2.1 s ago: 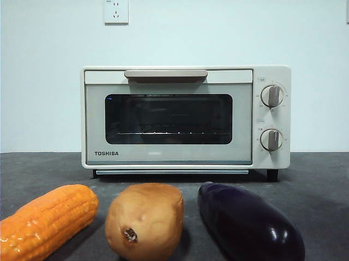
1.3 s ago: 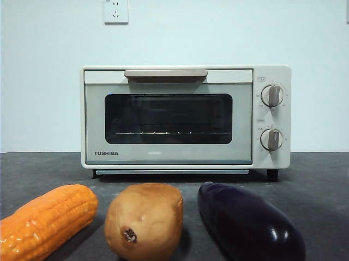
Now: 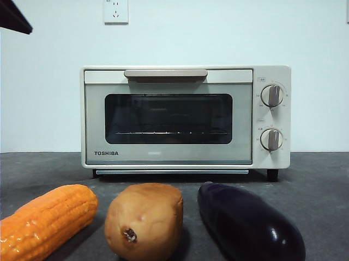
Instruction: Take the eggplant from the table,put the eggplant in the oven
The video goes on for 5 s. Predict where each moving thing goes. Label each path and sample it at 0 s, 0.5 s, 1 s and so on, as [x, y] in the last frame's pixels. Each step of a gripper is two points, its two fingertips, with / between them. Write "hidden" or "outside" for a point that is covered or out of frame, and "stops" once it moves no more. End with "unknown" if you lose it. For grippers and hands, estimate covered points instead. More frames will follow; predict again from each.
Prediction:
purple eggplant: [250, 225] [250, 225] [255, 224] [283, 188] [323, 76] hidden hidden [326, 5] [256, 47] [197, 100] [177, 119]
toaster oven door: [168, 117] [168, 117] [168, 117] [168, 117] [168, 117] [168, 117] [168, 121] [165, 150] [162, 177] stops
left gripper: [29, 33]/[32, 29] [43, 32]/[45, 27] [44, 32]/[46, 28] [54, 34]/[57, 30] [102, 48]/[105, 44] [147, 70]/[151, 68] [147, 75]/[151, 72] [115, 76]/[120, 74] [46, 89]/[51, 85] [2, 119]/[7, 115] [1, 118]/[5, 114]
right gripper: outside [265, 70]/[306, 101] [202, 188]/[251, 197] [227, 186]/[265, 180] [282, 87]/[314, 82] outside outside outside outside [169, 112]/[183, 103] [155, 135]/[170, 125]

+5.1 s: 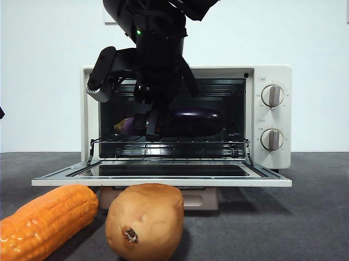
purple eggplant: [173, 123] [173, 123] [173, 123] [173, 123] [174, 121] [174, 115] [174, 116] [176, 119] stops
toaster oven door: [162, 177] [162, 177] [162, 177] [163, 176] [164, 167] [167, 136] [168, 117] stops
left gripper: [1, 118]/[4, 114] [4, 133]/[9, 129] [24, 187]/[29, 183] [38, 201]/[43, 196] [49, 191]/[54, 186] [72, 150]/[76, 144] [91, 104]/[94, 100] [88, 72]/[90, 69] [63, 19]/[66, 15] [29, 37]/[32, 33] [15, 58]/[18, 53]
right gripper: [152, 140]/[167, 129] [130, 129]/[153, 120] [168, 8]/[172, 3] outside outside outside outside outside [291, 29]/[296, 34] [311, 59]/[314, 63] [316, 68]/[319, 73]

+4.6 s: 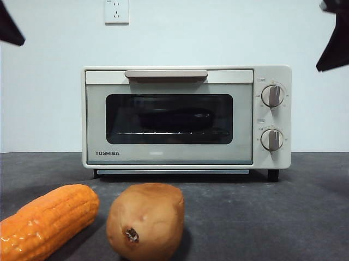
left gripper: [21, 45]/[25, 40] [13, 61]/[17, 56] outside outside outside outside outside outside outside outside outside
right gripper: [316, 67]/[320, 71] [316, 69]/[319, 73] [315, 69]/[319, 73] [316, 69]/[319, 73] [316, 69]/[319, 73] [316, 69]/[319, 73] [321, 62]/[325, 67] outside outside outside outside

